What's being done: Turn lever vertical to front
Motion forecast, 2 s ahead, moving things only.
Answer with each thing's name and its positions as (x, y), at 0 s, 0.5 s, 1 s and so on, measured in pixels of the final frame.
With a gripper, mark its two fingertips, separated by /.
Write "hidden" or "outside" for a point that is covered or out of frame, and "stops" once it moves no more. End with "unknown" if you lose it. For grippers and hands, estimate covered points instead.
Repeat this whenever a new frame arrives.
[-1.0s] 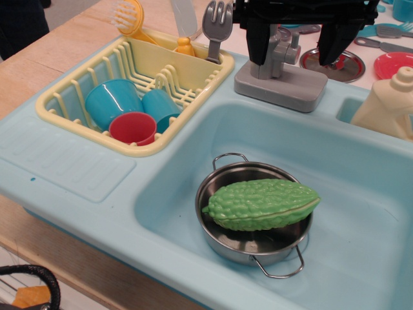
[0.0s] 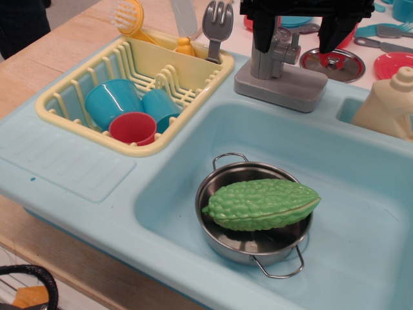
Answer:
black robot gripper: (263, 52)/(323, 53) (276, 51)/(324, 53) (288, 49)/(320, 51) (287, 52)/(303, 53) (286, 58)/(297, 57)

